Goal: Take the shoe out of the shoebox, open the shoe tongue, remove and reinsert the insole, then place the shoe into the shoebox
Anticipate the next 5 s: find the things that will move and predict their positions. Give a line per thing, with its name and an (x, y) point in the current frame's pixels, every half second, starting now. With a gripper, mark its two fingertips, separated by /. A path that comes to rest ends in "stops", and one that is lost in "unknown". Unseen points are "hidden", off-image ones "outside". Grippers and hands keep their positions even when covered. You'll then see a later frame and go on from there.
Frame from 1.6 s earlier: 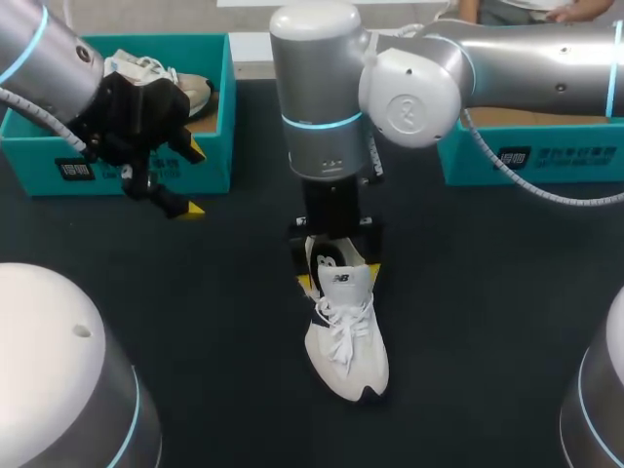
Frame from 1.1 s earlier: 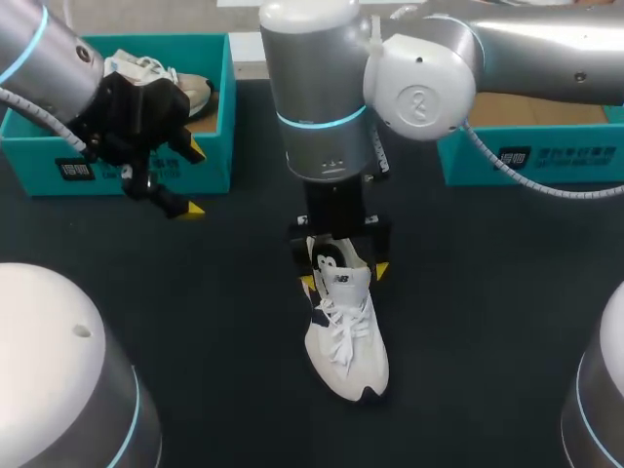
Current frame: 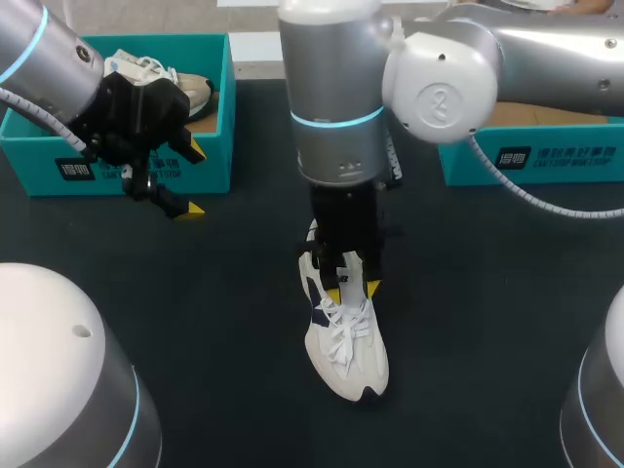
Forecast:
robot's right gripper: (340, 306)/(363, 301) (331, 297)/(354, 292) (323, 287)/(345, 283) (321, 280)/(349, 275) (323, 280)/(347, 276) (315, 271)/(348, 266) (326, 235)/(367, 210) (331, 244)/(361, 207) (341, 227)/(349, 189) (337, 241)/(331, 201) (332, 237)/(329, 218)

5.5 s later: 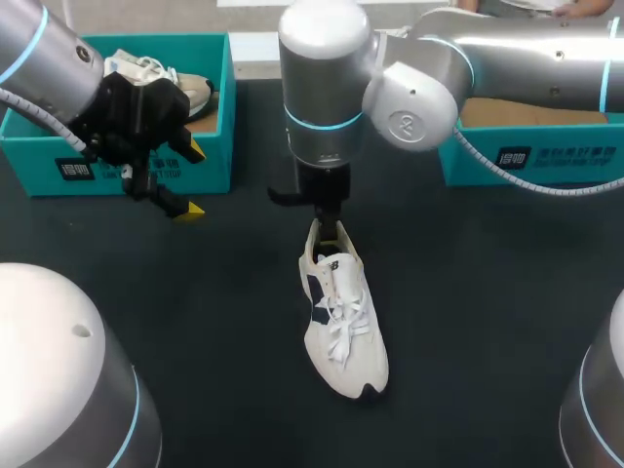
white sneaker with navy patch: (343, 311) (343, 311) (349, 287) (363, 227) (362, 176) (372, 153) (427, 126) (514, 97) (535, 93) (579, 91) (597, 84)
robot's right gripper: (328, 245)/(326, 226) (326, 235)/(325, 230) (330, 212)/(330, 208) (346, 150)/(346, 146) (345, 85)/(345, 81) (347, 79)/(347, 75) (410, 43)/(410, 39) (483, 18)/(482, 14) (507, 16)/(506, 12) (544, 20)/(543, 16) (620, 7)/(619, 3)

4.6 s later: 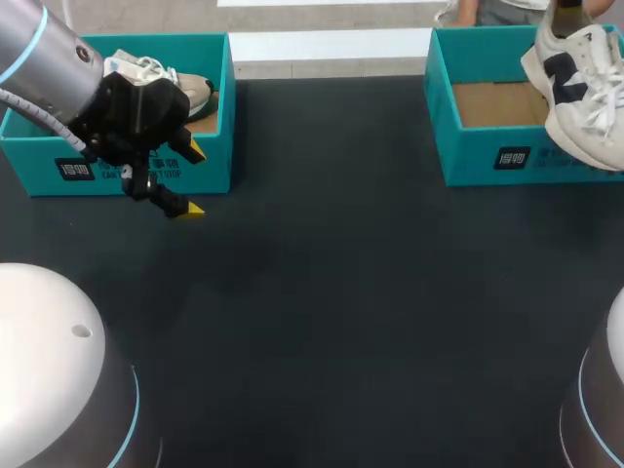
white sneaker with navy patch: (590, 91) (599, 83) (607, 75) (616, 67) (607, 55) (598, 44) (587, 50) (575, 69) (568, 76) (562, 82) (557, 96)
robot's right gripper: (560, 18)/(559, 14) outside outside outside outside outside outside outside outside outside outside

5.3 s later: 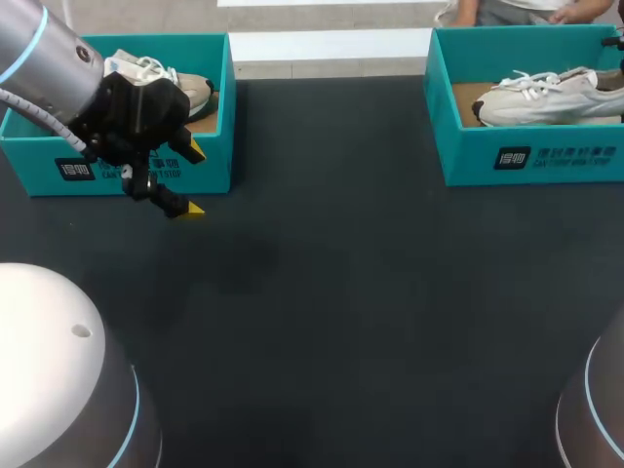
white sneaker with navy patch: (557, 103) (551, 118) (549, 129) stops
robot's left gripper: (200, 167)/(199, 216) (200, 167)/(199, 216) (200, 167)/(199, 216) (200, 167)/(199, 216) (200, 167)/(199, 216) (200, 167)/(199, 216) (200, 167)/(199, 216) (192, 165)/(185, 216) (172, 131)/(155, 178) (169, 115)/(149, 159) (158, 106)/(124, 144)
robot's right gripper: outside (622, 104)/outside (620, 122)/outside (618, 125)/outside (606, 119)/outside (615, 96)/outside outside stops

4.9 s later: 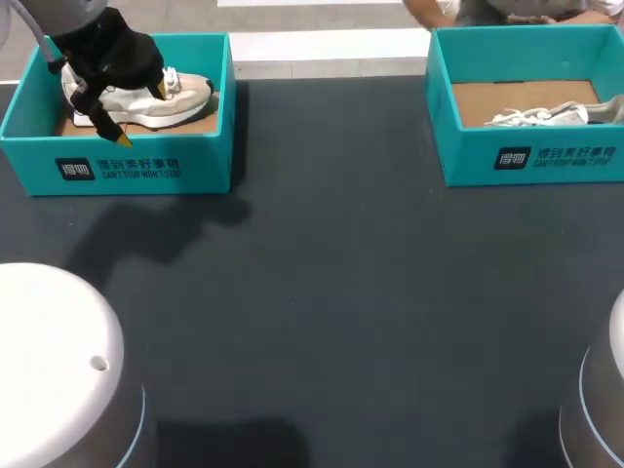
robot's left gripper: (159, 105)/(129, 146) (165, 111)/(119, 137) (167, 114)/(118, 133) (145, 89)/(95, 99) (123, 72)/(74, 74) (129, 70)/(80, 70) (116, 68)/(67, 66) (101, 66)/(54, 63) (84, 66)/(61, 66) (78, 73)/(56, 72) (84, 80)/(56, 79)

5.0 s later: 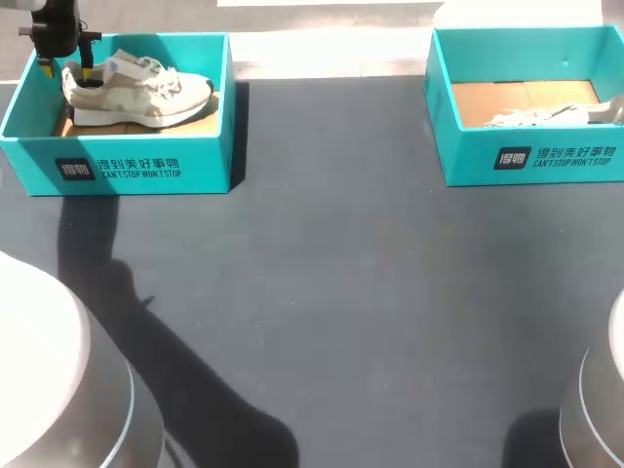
beige and white sneaker: (137, 93) (137, 93) (138, 90) (137, 75) (130, 40) (126, 15) (131, 17) (152, 27) (184, 43) (230, 71) (295, 112)
robot's left gripper: (84, 81)/(56, 80) (85, 88)/(58, 87) (82, 96)/(62, 95) (72, 89)/(65, 88) (56, 44)/(48, 43) (44, 3)/(36, 1) (40, 8)/(31, 6) (87, 30)/(78, 28) (104, 47)/(95, 46) (126, 66)/(117, 65) (201, 120)/(192, 118)

